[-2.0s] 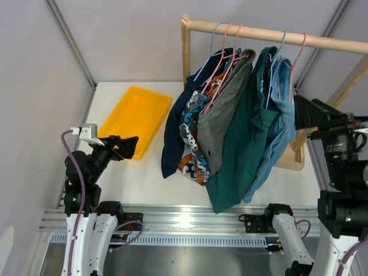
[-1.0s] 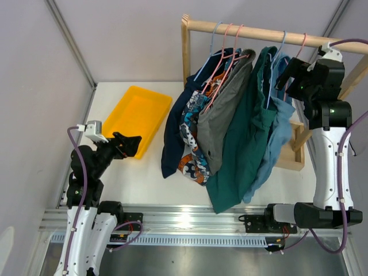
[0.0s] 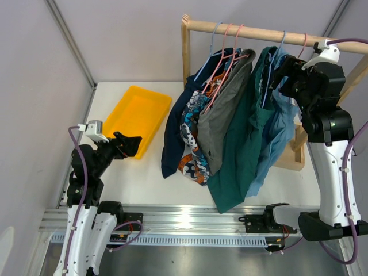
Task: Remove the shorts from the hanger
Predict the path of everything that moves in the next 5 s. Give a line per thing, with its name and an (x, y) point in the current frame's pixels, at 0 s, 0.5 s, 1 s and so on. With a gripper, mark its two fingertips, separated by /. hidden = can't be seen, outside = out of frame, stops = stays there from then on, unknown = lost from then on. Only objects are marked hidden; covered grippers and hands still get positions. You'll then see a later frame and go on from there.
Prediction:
light blue shorts: (273, 124) (271, 122) (279, 134) (287, 146) (286, 150) (286, 151) (285, 152) (279, 162) (282, 154) (262, 170) (258, 178)
pink wire hanger: (290, 78) (289, 76) (306, 90) (324, 104) (318, 112) (318, 112) (317, 116) (311, 120) (313, 122) (316, 129) (305, 96)
robot's left gripper: (124, 138)/(140, 137) (124, 139)/(140, 137) (142, 132)/(159, 136) (218, 145)/(234, 165) (265, 169)/(277, 196) (283, 181)/(294, 207) (291, 186)/(291, 187) (268, 235)/(268, 236) (271, 215)/(271, 215) (274, 158)/(275, 159) (246, 214)/(246, 215)
robot's right gripper: (272, 73)/(293, 79) (282, 82)/(283, 82) (295, 85)/(295, 86) (314, 104)/(314, 104) (307, 111)/(307, 111) (306, 111)/(306, 111) (306, 116)/(306, 116) (304, 114)/(304, 114) (308, 113)/(308, 113) (310, 125)/(310, 125) (299, 91)/(299, 91)

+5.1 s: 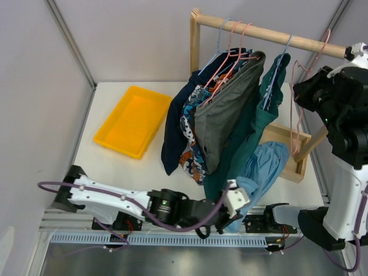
light blue shorts: (258, 178) (234, 181) (174, 164) (119, 126) (132, 92) (138, 119) (137, 120) stops
dark green shorts: (244, 132) (247, 121) (242, 124) (239, 126) (240, 126) (240, 126) (240, 127) (239, 128) (246, 128) (256, 127) (257, 126)
pink wire hanger: (304, 92) (315, 87) (313, 92) (315, 89) (319, 89) (315, 89) (316, 89) (316, 89) (316, 89) (315, 91) (312, 91)
blue wire hanger: (275, 73) (272, 70) (270, 71) (270, 71) (271, 71) (271, 71) (271, 71) (270, 70) (272, 68) (284, 68) (286, 70)
robot's left gripper: (241, 213)/(242, 214) (204, 194)/(205, 195) (150, 127)/(151, 127) (112, 59)/(113, 59) (114, 38)/(115, 38) (116, 89)/(137, 87) (112, 122)/(134, 122) (117, 141)/(138, 141) (148, 136)/(166, 146) (231, 125)/(246, 147) (258, 140)/(263, 149)
robot's right gripper: (298, 86)/(298, 86) (309, 84)/(309, 84) (301, 89)/(323, 104) (309, 112)/(332, 129) (301, 121)/(323, 136) (294, 114)/(317, 125) (269, 68)/(285, 77) (251, 71)/(253, 72) (257, 75)/(258, 75) (268, 74)/(268, 74) (268, 77)/(268, 77)

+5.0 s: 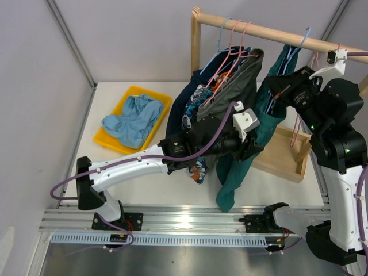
dark green shorts: (257, 126) (254, 132) (242, 145) (242, 142) (234, 158) (211, 172) (147, 116) (146, 112) (153, 124) (151, 127) (148, 129)
orange and blue patterned shorts: (209, 118) (209, 118) (209, 118) (209, 118) (209, 117) (209, 109) (209, 102) stops
blue wire hanger: (286, 70) (286, 78) (279, 100) (292, 105) (289, 85) (290, 81) (292, 80) (285, 80) (288, 81) stops
robot's left gripper: (259, 140)/(263, 148) (256, 162)/(256, 162) (247, 181)/(247, 181) (245, 111)/(245, 111) (222, 174)/(222, 174) (180, 142)/(180, 142) (113, 40)/(113, 40) (131, 39)/(131, 39) (126, 77)/(126, 77) (105, 108)/(119, 101) (99, 111)/(113, 98)
robot's right gripper: (268, 77)/(268, 77) (271, 81)/(271, 81) (269, 90)/(269, 90) (290, 100)/(290, 100) (278, 74)/(278, 74) (281, 80)/(281, 81) (279, 89)/(298, 102) (281, 110)/(302, 121) (278, 101)/(297, 108) (277, 99)/(294, 106) (268, 79)/(282, 85)

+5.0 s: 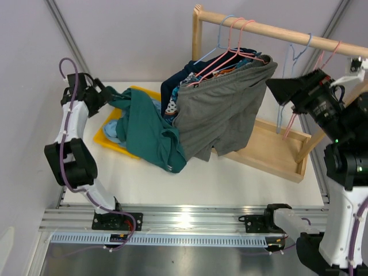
grey shorts: (221, 108) (221, 108) (221, 108) (230, 105) (235, 105) (246, 102) (247, 106) (247, 110) (249, 112) (251, 115) (247, 116)
orange and blue patterned shorts: (209, 101) (209, 101) (209, 101) (213, 101) (216, 101) (217, 101) (219, 101) stops
pink wire hanger: (312, 87) (319, 89) (318, 89) (317, 91) (318, 91) (319, 91) (319, 92) (322, 94) (325, 95) (329, 97) (332, 97)
blue wire hanger: (290, 82) (290, 83) (295, 83) (293, 83) (294, 83) (293, 85) (292, 87) (290, 88) (291, 89) stops
pink wire hanger: (230, 60) (230, 60) (230, 60) (229, 58) (234, 60) (253, 62) (257, 66) (259, 70) (262, 72) (263, 73) (261, 76)
robot's left gripper: (99, 111)/(113, 98) (127, 94)/(139, 86) (127, 125)/(145, 123) (129, 135)/(147, 134) (129, 135)/(148, 134) (167, 112)/(182, 125) (217, 131)/(226, 149) (221, 116)/(232, 129) (188, 124)/(204, 145) (218, 132)/(232, 149) (215, 138)/(215, 138)
robot's right gripper: (268, 79)/(282, 85) (224, 64)/(240, 70) (216, 66)/(228, 71) (210, 66)/(212, 67) (220, 70)/(220, 70) (237, 73)/(237, 73) (237, 75)/(237, 75) (241, 78)/(241, 78) (244, 81)/(244, 81) stops

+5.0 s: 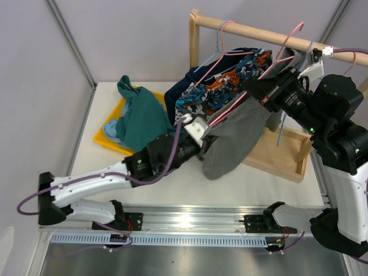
grey shorts: (250, 115) (219, 126) (224, 128) (211, 146) (195, 166) (190, 163) (147, 118) (145, 114) (144, 109) stops
pink wire hanger: (262, 75) (247, 85) (263, 100) (275, 104) (262, 74) (266, 82) (275, 83) (278, 83) (281, 83) (280, 85) (278, 84)
robot's left gripper: (217, 135)/(218, 135) (199, 157)/(199, 157) (214, 116)/(214, 116) (195, 136)/(195, 136) (172, 154)/(172, 154) (163, 143)/(163, 143) (114, 77)/(114, 77) (100, 36)/(101, 35) (124, 96)/(135, 93) (110, 93)/(132, 88) (112, 137)/(134, 135)
robot's right gripper: (246, 82)/(246, 82) (236, 88)/(236, 88) (250, 106)/(250, 106) (242, 114)/(242, 114) (253, 73)/(253, 73) (254, 86)/(255, 97) (264, 94)/(273, 109) (270, 114)/(286, 126) (280, 107)/(296, 113) (254, 60)/(264, 67) (209, 73)/(224, 78)

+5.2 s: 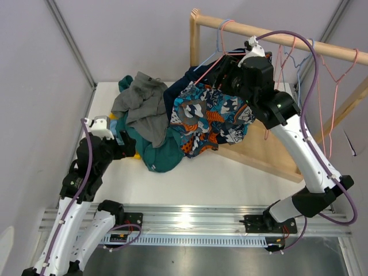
orange and blue patterned shorts: (220, 105) (220, 105) (221, 104) (231, 112) (240, 121) (238, 124) (232, 124) (226, 124) (229, 130) (229, 132) (227, 135)
pink wire hanger: (332, 98) (328, 97) (328, 95) (324, 94) stops
blue wire hanger: (296, 89) (294, 88) (293, 87) (288, 86) (283, 85) (282, 85) (285, 86) (287, 86) stops
pink wire hanger: (224, 58) (224, 58) (224, 55) (236, 61) (250, 68) (250, 69) (248, 67) (246, 65) (243, 74) (241, 76) (236, 79)
robot's left gripper: (113, 142)/(135, 140) (116, 141)/(137, 140) (117, 141)/(138, 141) (126, 139)/(146, 141) (190, 120)/(204, 139) (204, 121)/(217, 141) (196, 122)/(210, 139) (201, 129)/(201, 129) (201, 166)/(201, 166) (202, 174)/(202, 174) (211, 151)/(211, 151)
robot's right gripper: (209, 77)/(222, 81) (205, 71)/(216, 74) (205, 69)/(206, 69) (229, 76)/(229, 76) (235, 85)/(235, 85) (215, 83)/(215, 83) (215, 78)/(215, 78) (221, 80)/(221, 80) (227, 83)/(227, 83) (234, 76)/(234, 76) (217, 83)/(217, 83)

